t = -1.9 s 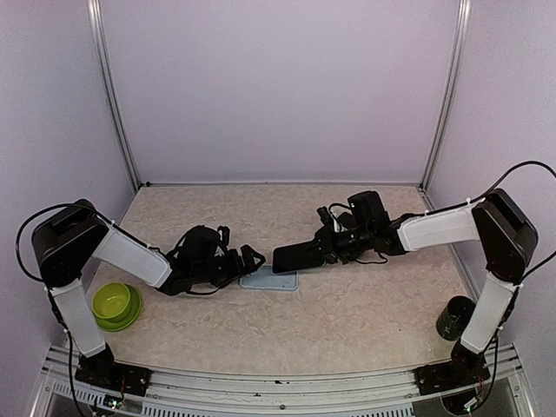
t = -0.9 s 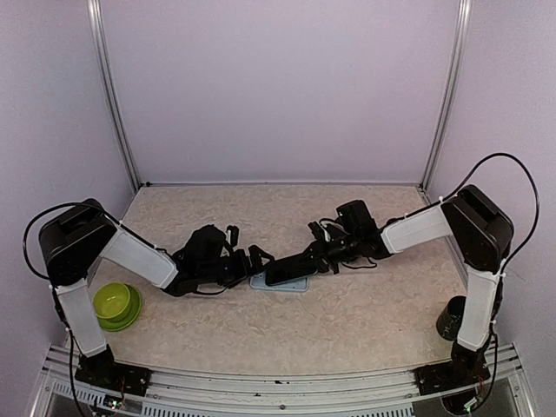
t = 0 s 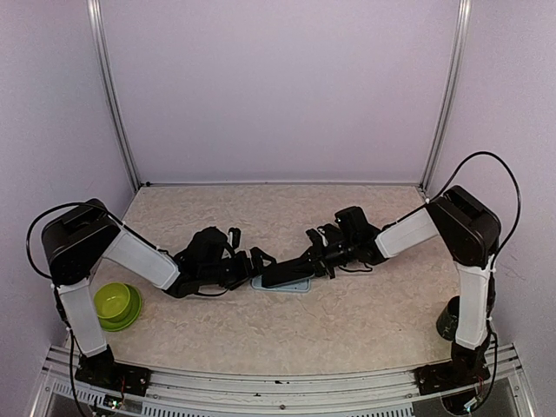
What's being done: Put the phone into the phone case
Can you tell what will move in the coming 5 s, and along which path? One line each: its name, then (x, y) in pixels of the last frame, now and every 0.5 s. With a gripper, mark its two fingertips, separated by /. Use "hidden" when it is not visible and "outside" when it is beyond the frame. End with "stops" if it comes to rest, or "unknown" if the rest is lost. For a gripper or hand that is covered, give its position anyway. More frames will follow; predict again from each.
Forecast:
black phone: (289, 272) (287, 272) (284, 272) (281, 272) (280, 273) (279, 272) (279, 269) stops
robot's left gripper: (253, 274)/(275, 262) (253, 274)/(275, 262) (254, 274)/(275, 261) (253, 274)/(274, 262) (252, 275)/(273, 263) (249, 273)/(271, 261) (246, 272)/(268, 260) (258, 273)/(275, 262) (263, 274)/(276, 266) (265, 274)/(274, 268) (269, 272)/(275, 268)

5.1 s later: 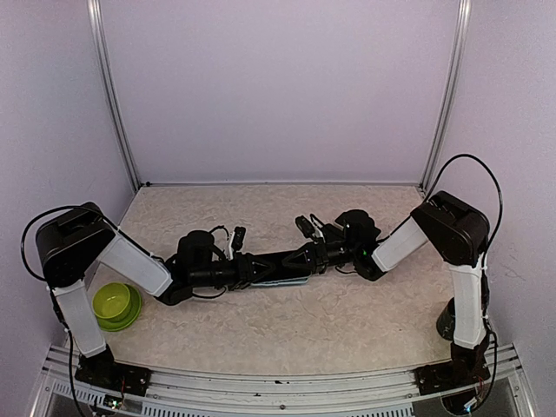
black phone: (279, 266) (279, 266) (278, 268) (276, 268) (272, 264) (267, 261) (260, 248) (263, 253) (265, 255) (268, 263) (271, 267)
light blue phone case: (277, 272) (277, 270) (277, 272) (275, 271) (271, 267) (267, 263) (260, 249) (263, 253) (265, 255) (268, 263) (271, 267)
robot's left gripper: (269, 272)/(275, 268) (272, 269)/(275, 267) (273, 270)/(275, 269) (269, 272)/(271, 270) (266, 269)/(267, 267) (260, 262)/(262, 260) (253, 251)/(255, 250) (256, 254)/(258, 253) (258, 256)/(260, 257) (260, 262)/(261, 264) (263, 267)/(263, 269)
robot's right gripper: (283, 264)/(283, 264) (283, 264)/(283, 266) (284, 265)/(283, 268) (286, 266)/(285, 269) (288, 266)/(288, 270) (292, 267)/(293, 270) (309, 248)/(309, 250) (313, 253)/(312, 253) (307, 263)/(303, 260) (306, 267)/(300, 263) (307, 268)/(301, 265)

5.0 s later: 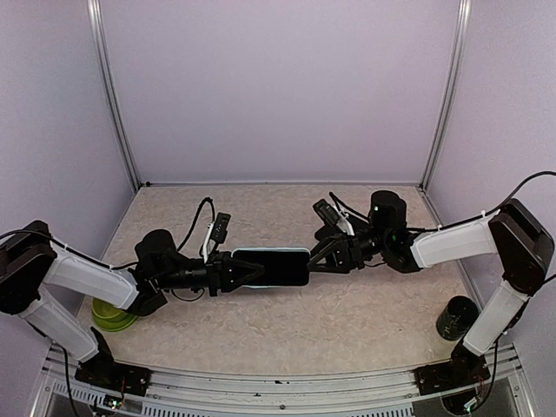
black phone: (271, 268) (273, 270) (272, 268) (271, 266) (271, 263) (267, 262) (260, 257) (258, 253) stops
light blue phone case: (271, 268) (273, 270) (272, 268) (271, 266) (271, 263) (267, 262) (260, 258) (258, 254) stops
robot's left gripper: (263, 267)/(263, 269) (265, 269)/(265, 271) (263, 264)/(264, 265) (263, 266)/(264, 267) (263, 263)/(264, 264) (260, 263)/(261, 264) (252, 258)/(253, 259) (251, 254)/(252, 255) (250, 252)/(251, 252) (252, 254)/(253, 254) (254, 253)/(254, 253)
robot's right gripper: (307, 268)/(301, 265) (306, 268)/(304, 267) (301, 260)/(301, 260) (302, 260)/(300, 258) (301, 254)/(301, 253) (300, 252)/(300, 251) (298, 257)/(298, 256) (293, 263)/(293, 263) (292, 260)/(292, 260) (298, 264)/(298, 263) (304, 265)/(304, 262)

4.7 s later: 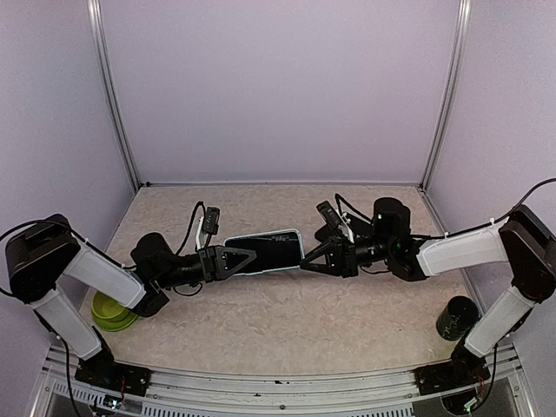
black phone: (263, 253) (252, 253) (249, 253) (260, 260) (265, 264) (266, 263) (267, 262) (269, 262) (274, 264) (277, 268) (277, 270)
light blue phone case: (263, 253) (252, 253) (249, 254) (260, 261) (265, 265) (266, 263) (267, 262) (269, 262) (274, 265) (277, 269) (277, 271)
robot's left gripper: (254, 253)/(254, 254) (242, 251)/(242, 249) (242, 256)/(243, 255) (255, 264)/(255, 263) (258, 267)/(259, 267) (258, 265)/(259, 265) (259, 262)/(260, 262) (261, 263)/(263, 263) (266, 264)/(268, 264) (269, 268)/(271, 267) (269, 271)/(271, 271)
robot's right gripper: (302, 263)/(301, 262) (312, 263)/(310, 258) (308, 260)/(304, 251) (297, 248)/(300, 241) (295, 254)/(299, 249) (297, 255)/(298, 254) (308, 249)/(305, 247) (303, 257)/(305, 245) (296, 278)/(303, 240) (282, 289)/(287, 248) (275, 290)/(280, 249)

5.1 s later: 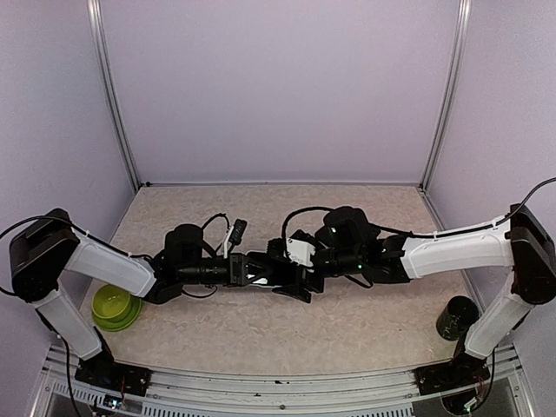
black phone: (277, 270) (279, 268) (281, 269) (282, 269) (283, 268) (284, 269) (285, 271) (285, 272) (285, 273) (292, 271) (305, 258)
light blue phone case: (277, 271) (279, 269) (281, 270) (282, 269) (283, 269) (284, 270) (285, 271) (285, 273) (285, 274) (292, 272) (305, 259)
robot's left gripper: (270, 270)/(271, 270) (272, 269)/(274, 269) (274, 270)/(276, 269) (276, 269)/(278, 268) (276, 269)/(279, 268) (276, 272)/(279, 271) (277, 273)/(279, 273) (277, 275)/(279, 275) (276, 275)/(280, 274) (258, 252)/(273, 247) (232, 235)/(253, 229)
robot's right gripper: (274, 291)/(279, 250) (272, 292)/(277, 251) (272, 293)/(277, 252) (273, 292)/(278, 252) (271, 291)/(278, 251) (271, 288)/(277, 256) (271, 293)/(276, 255) (272, 292)/(276, 261) (272, 292)/(277, 261) (279, 285)/(286, 256) (292, 264)/(306, 243)

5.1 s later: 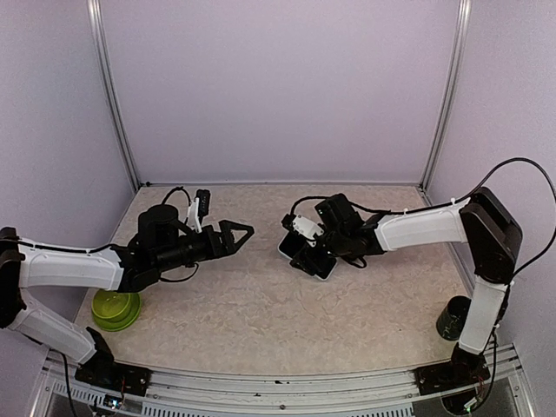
robot's left gripper: (231, 236)/(252, 230) (228, 239)/(250, 233) (228, 241)/(250, 235) (229, 242)/(250, 236) (229, 243)/(251, 236) (229, 242)/(251, 235) (228, 243)/(250, 235) (204, 233)/(232, 227) (172, 237)/(203, 231) (157, 242)/(188, 237) (153, 243)/(182, 238)
robot's right gripper: (292, 263)/(307, 243) (293, 265)/(310, 248) (298, 267)/(316, 252) (298, 267)/(317, 251) (299, 266)/(321, 247) (300, 265)/(320, 246) (302, 266)/(322, 246) (311, 256)/(335, 233) (347, 232)/(377, 216) (388, 235)/(421, 229) (405, 230)/(438, 230)

